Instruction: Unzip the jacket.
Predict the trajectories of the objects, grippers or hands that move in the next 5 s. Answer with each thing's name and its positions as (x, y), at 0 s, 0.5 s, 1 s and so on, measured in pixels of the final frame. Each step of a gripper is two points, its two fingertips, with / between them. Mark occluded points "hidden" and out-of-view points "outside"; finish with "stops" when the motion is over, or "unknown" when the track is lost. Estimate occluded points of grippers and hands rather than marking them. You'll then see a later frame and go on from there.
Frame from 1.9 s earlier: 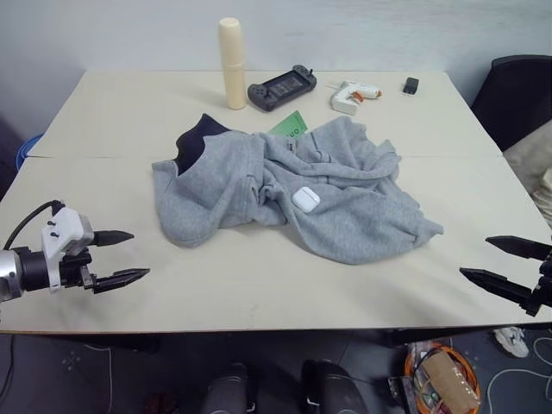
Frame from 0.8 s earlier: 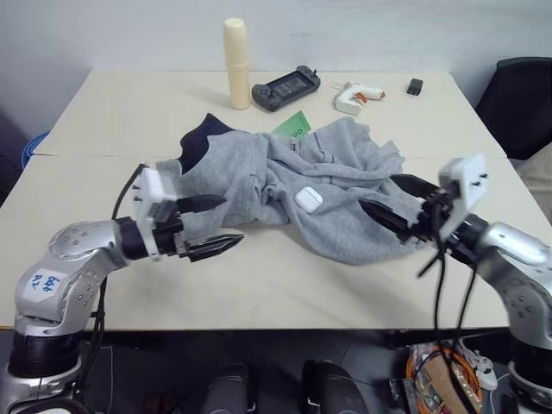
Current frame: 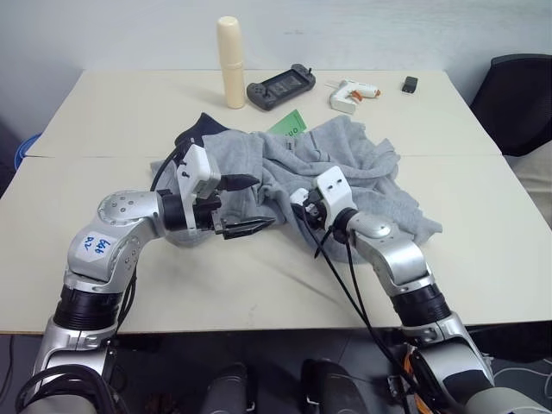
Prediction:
grey hooded zip jacket: (292, 186) (292, 186) (292, 186) (292, 186) (292, 186) (292, 186) (298, 188) (307, 204) (304, 212) stops
white earbuds case: (304, 199) (301, 200) (392, 220) (484, 240) hidden hidden (498, 247) (498, 247) (496, 246) (491, 244) (489, 243)
left gripper: (260, 181)/(275, 220) (260, 178)/(277, 217) (274, 178)/(289, 220) (287, 178)/(300, 222) (247, 171)/(260, 215) (257, 173)/(269, 218) (263, 173)/(275, 218) (260, 175)/(272, 221) (235, 176)/(247, 220) (222, 180)/(233, 217) (230, 198)/(236, 216)
right gripper: (309, 194)/(292, 207) (305, 196)/(293, 209) (397, 212)/(387, 224) (488, 229)/(481, 239) (441, 235)/(423, 265) (409, 223)/(389, 253) (395, 237)/(385, 248) (398, 298)/(389, 312) (400, 261)/(392, 299) (409, 198)/(402, 231) (397, 210)/(394, 228)

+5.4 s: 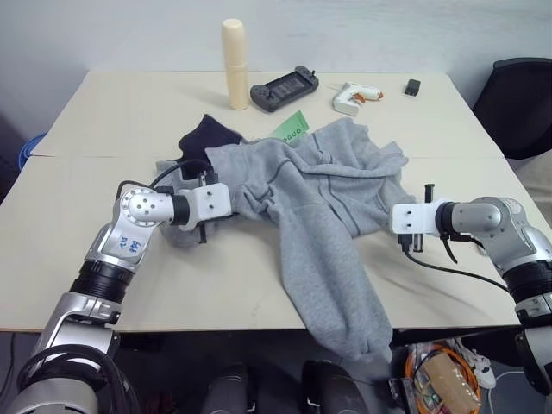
grey hooded zip jacket: (298, 213) (286, 234) (279, 251) (278, 254) (278, 254) (279, 249) (280, 245) (283, 245) (286, 246) stops
white paper tag: hidden hidden (258, 189) (255, 192) (257, 192) (264, 191) (271, 189) (273, 191) stops
green and white brand tag: (287, 130) (267, 152) (251, 170) (248, 173) (248, 170) (250, 169) (251, 168) (254, 167) stops
left gripper: (236, 212)/(238, 216) (196, 249)/(197, 253) (172, 275)/(175, 290) (178, 248)/(179, 285) (199, 178)/(200, 221) (203, 166)/(207, 207) (206, 153)/(214, 193) (207, 179)/(208, 219) (211, 233)/(201, 277) (212, 244)/(210, 285) (208, 269)/(208, 287)
right gripper: (387, 220)/(387, 226) (392, 286)/(390, 293) (396, 324)/(388, 341) (381, 249)/(368, 285) (349, 140)/(331, 173) (367, 144)/(357, 165) (386, 148)/(382, 157) (386, 185)/(382, 201) (402, 242)/(399, 265) (389, 251)/(388, 271) (387, 263)/(387, 273)

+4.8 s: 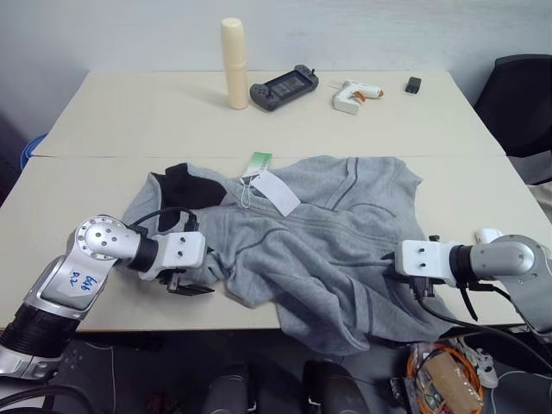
grey hooded zip jacket: (286, 246) (290, 255) (293, 273) (287, 273) (287, 273) (287, 273) (287, 273) (287, 273) (289, 273) stops
white paper tag: (276, 191) (274, 208) (274, 240) (268, 239) (265, 239) (266, 237) (272, 229) (279, 230) (292, 227) (305, 224) (339, 223)
green and white brand tag: (257, 166) (253, 175) (246, 196) (242, 195) (238, 194) (238, 194) (237, 194) (232, 193) (239, 200) (247, 206) (253, 211)
left gripper: (212, 251)/(215, 291) (199, 288)/(199, 294) (184, 313)/(184, 318) (196, 265)/(184, 311) (206, 216)/(200, 253) (208, 214)/(204, 252) (211, 205)/(206, 244) (223, 211)/(216, 249) (232, 227)/(227, 256) (241, 243)/(238, 262) (248, 256)/(247, 267)
right gripper: (381, 257)/(382, 274) (397, 272)/(397, 279) (414, 289)/(416, 298) (376, 233)/(374, 272) (292, 205)/(289, 243) (256, 222)/(253, 254) (257, 227)/(257, 245) (264, 232)/(264, 238) (280, 228)/(279, 234) (296, 225)/(295, 230) (337, 223)/(335, 228)

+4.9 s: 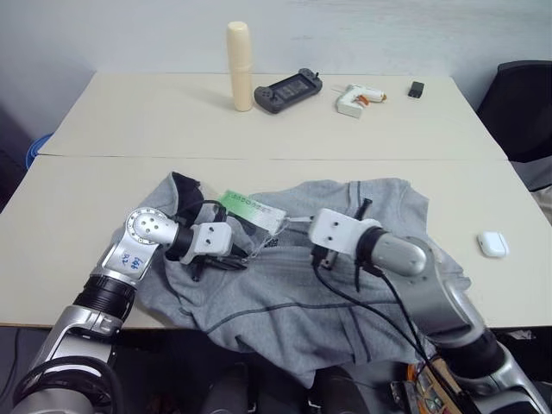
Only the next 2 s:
white paper tag: (315, 221) (438, 229) (518, 221) (467, 223) (433, 251)
green and white brand tag: (253, 211) hidden (528, 222) (497, 248) (489, 271)
left gripper: (248, 256)/(248, 267) (247, 257)/(246, 268) (246, 258)/(244, 269) (248, 258)/(248, 268) (196, 210)/(200, 241)
right gripper: (309, 222)/(307, 227) (449, 226)/(448, 231) outside (464, 207)/(468, 219) (525, 215)/(501, 238)

